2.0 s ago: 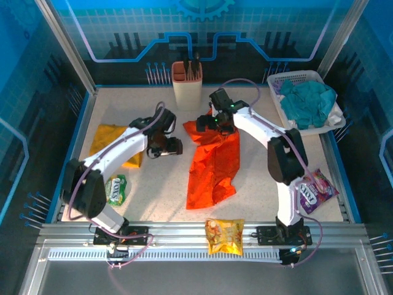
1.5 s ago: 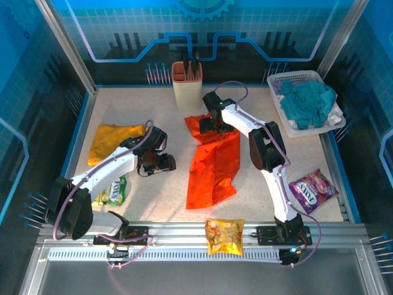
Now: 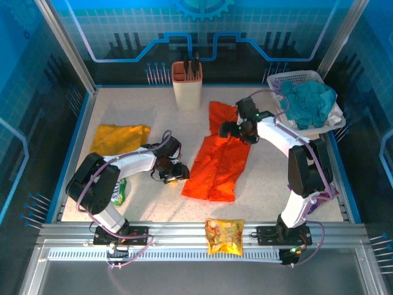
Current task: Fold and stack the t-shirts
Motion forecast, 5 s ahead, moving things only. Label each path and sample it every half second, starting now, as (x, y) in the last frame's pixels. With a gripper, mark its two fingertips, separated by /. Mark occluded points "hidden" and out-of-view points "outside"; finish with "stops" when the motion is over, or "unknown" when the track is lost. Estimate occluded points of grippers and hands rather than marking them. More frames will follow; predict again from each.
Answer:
orange t-shirt: (222, 153) (222, 153) (220, 146) (219, 145) (225, 142) (231, 142) (232, 143) (231, 146) stops
robot's left gripper: (171, 177)/(182, 176) (172, 177)/(182, 176) (172, 176)/(183, 175) (174, 176)/(181, 176) (189, 176)/(189, 176) (208, 181)/(208, 181) (213, 185)/(213, 185) (212, 189)/(212, 189) stops
robot's right gripper: (224, 130)/(244, 135) (215, 137)/(234, 139) (211, 126)/(230, 127) (223, 126)/(244, 127) (243, 158)/(264, 164) (248, 167)/(268, 175) (249, 172)/(267, 181) (251, 182)/(266, 190) (257, 182)/(270, 188) (258, 184)/(265, 188) (258, 184)/(270, 190)

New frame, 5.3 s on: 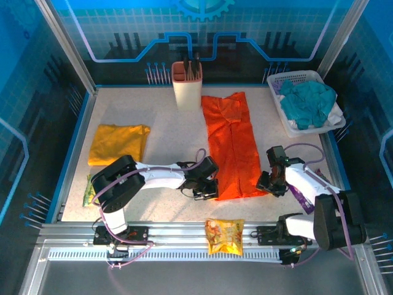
orange t-shirt: (232, 147) (232, 147) (230, 156) (229, 148) (229, 140) (229, 136) (228, 134) (228, 133) (228, 133) (227, 138) (226, 142)
robot's left gripper: (213, 191)/(213, 191) (213, 191)/(213, 191) (205, 199)/(205, 199) (208, 184)/(209, 184) (204, 155)/(204, 155) (204, 136)/(204, 136) (202, 132)/(203, 132) (198, 129)/(204, 129) (195, 130)/(204, 129) (216, 146)/(224, 145) (215, 154)/(221, 153)
robot's right gripper: (261, 186)/(270, 190) (261, 188)/(261, 188) (261, 193)/(261, 193) (259, 177)/(259, 177) (257, 145)/(257, 145) (253, 133)/(253, 133) (252, 132)/(252, 132) (244, 124)/(252, 128) (241, 122)/(256, 130) (233, 140)/(243, 148) (235, 151)/(242, 157)

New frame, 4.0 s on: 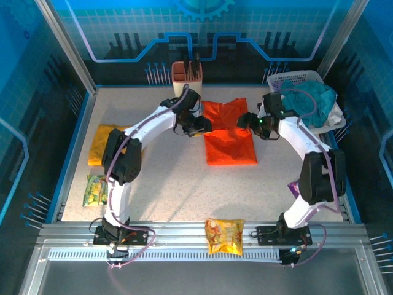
orange t-shirt: (228, 133) (227, 138) (226, 142) (225, 146) (224, 150) (223, 154) stops
robot's left gripper: (196, 130)/(204, 129) (216, 146)/(224, 145) (215, 154)/(221, 153) (213, 168)/(217, 167) (208, 173)/(214, 172) (195, 152)/(202, 151) (199, 156)/(205, 154) (197, 153)/(203, 151) (186, 143)/(193, 142) (187, 176)/(195, 175) (195, 181)/(202, 179)
robot's right gripper: (241, 122)/(256, 130) (233, 140)/(243, 148) (235, 151)/(242, 157) (237, 164)/(244, 170) (242, 167)/(252, 175) (231, 147)/(245, 156) (221, 146)/(234, 155) (222, 142)/(234, 152) (223, 142)/(234, 153) (238, 150)/(251, 158) (252, 178)/(262, 184)

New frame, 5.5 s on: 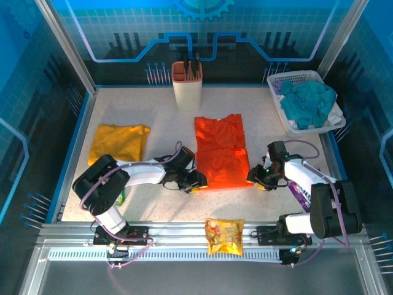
robot's left gripper: (196, 183)/(203, 181) (197, 183)/(202, 181) (200, 182)/(203, 181) (201, 181)/(201, 181) (201, 181)/(201, 181) (201, 181)/(202, 181) (202, 181)/(202, 181) (201, 181)/(201, 181) (201, 190)/(202, 190) (200, 180)/(200, 180) (197, 160)/(197, 160)
robot's right gripper: (249, 178)/(258, 183) (251, 179)/(257, 183) (251, 180)/(257, 183) (251, 180)/(257, 183) (252, 181)/(256, 183) (249, 180)/(255, 183) (246, 180)/(252, 183) (249, 181)/(249, 182) (251, 186)/(251, 186) (252, 174)/(252, 174) (249, 156)/(249, 156)

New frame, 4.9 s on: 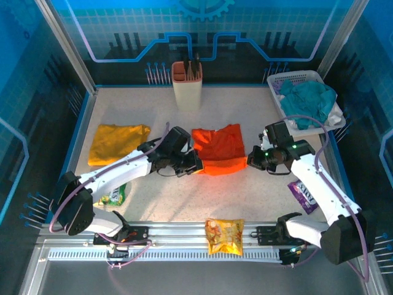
orange t-shirt: (219, 151) (219, 149) (220, 147) (219, 144) (219, 140) (220, 147) (223, 158) stops
robot's left gripper: (197, 163)/(197, 163) (196, 157)/(196, 157) (196, 153)/(196, 153) (196, 144)/(196, 144) (197, 139)/(197, 139) (195, 166)/(195, 166) (193, 184)/(198, 181) (190, 192)/(196, 189) (198, 194)/(203, 190) (205, 190)/(205, 189) (203, 192)/(204, 192)
robot's right gripper: (249, 159)/(249, 160) (250, 151)/(251, 152) (247, 148)/(247, 148) (243, 137)/(244, 137) (242, 134)/(242, 134) (248, 162)/(248, 162) (249, 182)/(250, 182) (249, 184)/(249, 184) (249, 186)/(249, 186) (249, 186)/(249, 186) (250, 190)/(250, 191)

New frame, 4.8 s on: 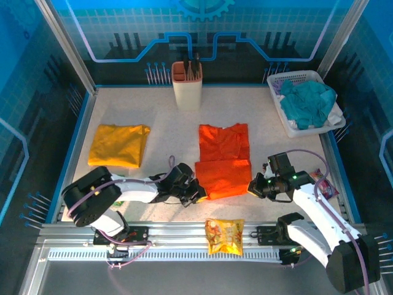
orange t-shirt: (224, 162) (222, 160) (220, 157) (219, 155) (219, 153) (223, 166) (224, 171) (225, 162) (225, 154) stops
robot's left gripper: (203, 190)/(203, 190) (209, 185)/(209, 185) (204, 163)/(204, 163) (201, 156)/(201, 156) (204, 144)/(204, 144) (209, 184)/(209, 184) (203, 160)/(203, 160) (207, 147)/(207, 146) (207, 137)/(207, 136) (196, 141)/(200, 134) (194, 137)/(201, 131)
robot's right gripper: (249, 187)/(249, 187) (251, 185)/(252, 186) (246, 167)/(247, 167) (245, 155)/(245, 155) (244, 143)/(244, 143) (254, 174)/(254, 175) (249, 165)/(250, 165) (244, 143)/(244, 143) (241, 134)/(241, 134) (236, 128)/(244, 136) (237, 125)/(250, 136)

